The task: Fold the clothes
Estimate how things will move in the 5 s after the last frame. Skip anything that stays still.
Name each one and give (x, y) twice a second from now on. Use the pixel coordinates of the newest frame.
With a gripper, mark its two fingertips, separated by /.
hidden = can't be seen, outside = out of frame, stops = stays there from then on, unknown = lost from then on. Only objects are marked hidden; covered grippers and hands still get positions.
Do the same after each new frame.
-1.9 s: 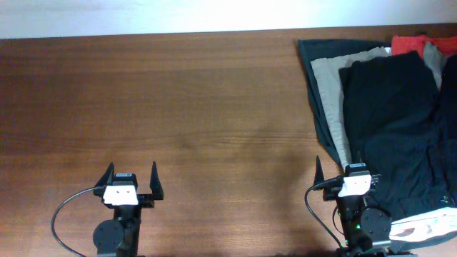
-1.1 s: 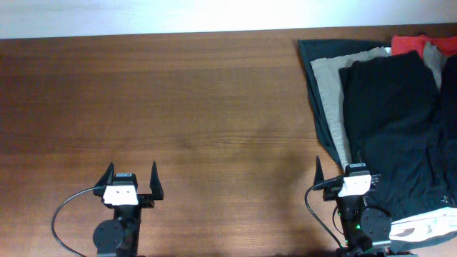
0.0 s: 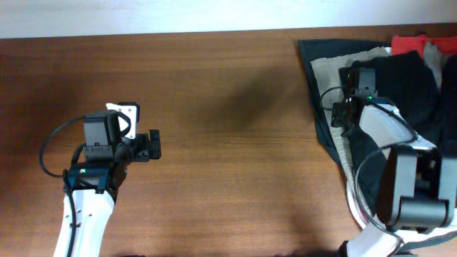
black shorts: (407, 134) (371, 126) (349, 121) (342, 121) (326, 120) (314, 121) (311, 121) (311, 121) (311, 121) (311, 121) (305, 122)
robot's left gripper: (120, 135)/(156, 134) (120, 134)/(157, 134) (129, 123)/(164, 125) (138, 122)/(172, 125) (138, 122)/(172, 125) (142, 125)/(175, 129) (213, 146)/(236, 150) (232, 154)/(232, 154) (214, 143)/(230, 143) (231, 148)/(232, 148) (244, 158)/(251, 159)
robot's right gripper: (340, 118)/(364, 120) (354, 88)/(354, 88) (260, 96)/(285, 89) (281, 174)/(302, 169) (257, 189)/(257, 189) (267, 154)/(300, 145) (295, 148)/(329, 149) (294, 149)/(328, 149) (285, 154)/(318, 154) (275, 152)/(305, 151) (291, 156)/(301, 156)

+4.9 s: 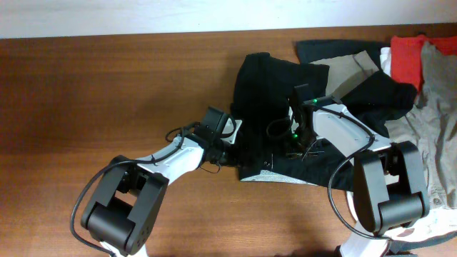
black shorts: (311, 121) (278, 123) (209, 110) (209, 110) (209, 110) (209, 110) (202, 116) (188, 129) (185, 135) (186, 139) (195, 136)
robot's left gripper: (239, 157)/(256, 158) (182, 122)/(182, 122) (89, 81)/(121, 70) (163, 133)/(180, 126) (147, 130)/(165, 122) (156, 133)/(171, 125) (165, 135)/(172, 132) (131, 165)/(131, 165) (128, 167)/(128, 167) (113, 167)/(135, 158) (117, 162)/(138, 152)
robot's right gripper: (289, 156)/(299, 156) (295, 158)/(305, 157) (281, 159)/(300, 159) (283, 152)/(302, 151) (284, 153)/(304, 152) (284, 153)/(304, 152) (284, 152)/(304, 151) (287, 149)/(308, 148) (296, 170)/(297, 170) (256, 88)/(279, 86) (234, 88)/(234, 88)

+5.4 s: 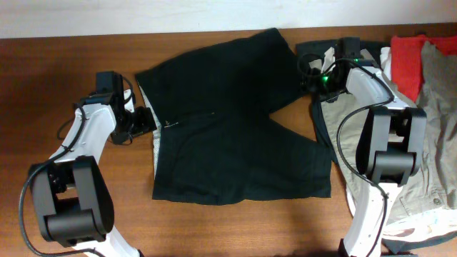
black shorts: (228, 124) (228, 124) (228, 124) (227, 123) (225, 122) (222, 120) (221, 118) (218, 116) (220, 122) (217, 129) (210, 130)
robot's left gripper: (130, 133)/(153, 124) (140, 171)/(164, 159) (156, 209)/(173, 188) (162, 190)/(162, 190) (156, 204)/(156, 204) (146, 193)/(146, 193) (135, 160)/(135, 160) (123, 133)/(124, 131) (115, 160)/(138, 136) (144, 142)/(152, 139) (131, 123)/(131, 122)
robot's right gripper: (296, 87)/(312, 94) (310, 121)/(340, 138) (313, 156)/(341, 179) (309, 174)/(336, 198) (308, 200)/(319, 212) (321, 169)/(321, 169) (328, 83)/(328, 83) (251, 44)/(257, 43) (288, 127)/(305, 129) (292, 116)/(317, 119) (224, 128)/(232, 126)

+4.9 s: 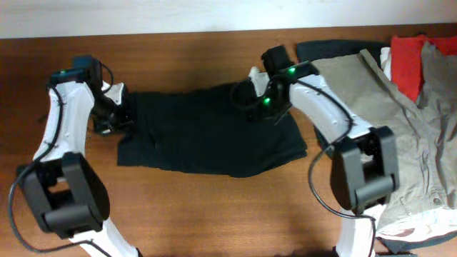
black shorts: (212, 131) (203, 126) (216, 124) (226, 131) (226, 129) (251, 155) (266, 156) (271, 154) (256, 143) (84, 104) (77, 106)
robot's left gripper: (136, 131)/(136, 131) (159, 100)/(159, 99) (177, 95)/(178, 94) (219, 89)/(234, 84) (174, 92)/(195, 85) (174, 95)/(196, 87) (216, 124)/(226, 125) (214, 92)/(237, 100) (239, 124)/(239, 124) (53, 101)/(54, 101) (79, 48)/(113, 40)
robot's right gripper: (248, 116)/(257, 115) (183, 152)/(190, 149) (271, 144)/(281, 141) (280, 142)/(293, 139) (252, 142)/(262, 141) (291, 178)/(294, 178) (309, 159)/(315, 159) (311, 99)/(331, 100) stops

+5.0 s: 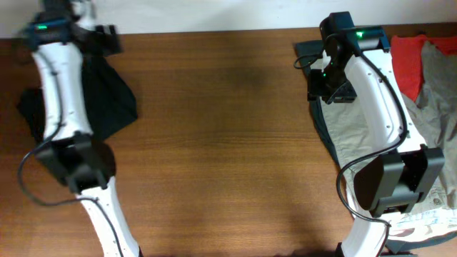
black shorts: (77, 106) (72, 110) (68, 111) stops
robot's left gripper: (79, 48)/(113, 40) (133, 109)/(133, 109) (111, 126)/(111, 126) (132, 126)/(152, 126) (93, 154)/(137, 148) (88, 173)/(133, 166) (89, 173)/(133, 166) (89, 174)/(133, 166) (89, 174)/(133, 166) (95, 178)/(139, 172) (120, 163)/(158, 163)
robot's right gripper: (313, 99)/(334, 101) (313, 100)/(334, 101) (311, 99)/(334, 101) (310, 94)/(344, 97) (310, 135)/(345, 139) (326, 141)/(365, 143) (318, 145)/(354, 147) (328, 151)/(368, 149) (321, 157)/(360, 153) stops

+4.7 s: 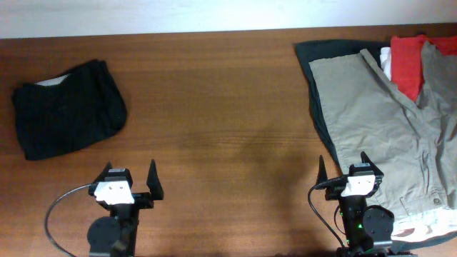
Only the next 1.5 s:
robot's left gripper: (111, 166)/(151, 163) (121, 163)/(160, 164) stops

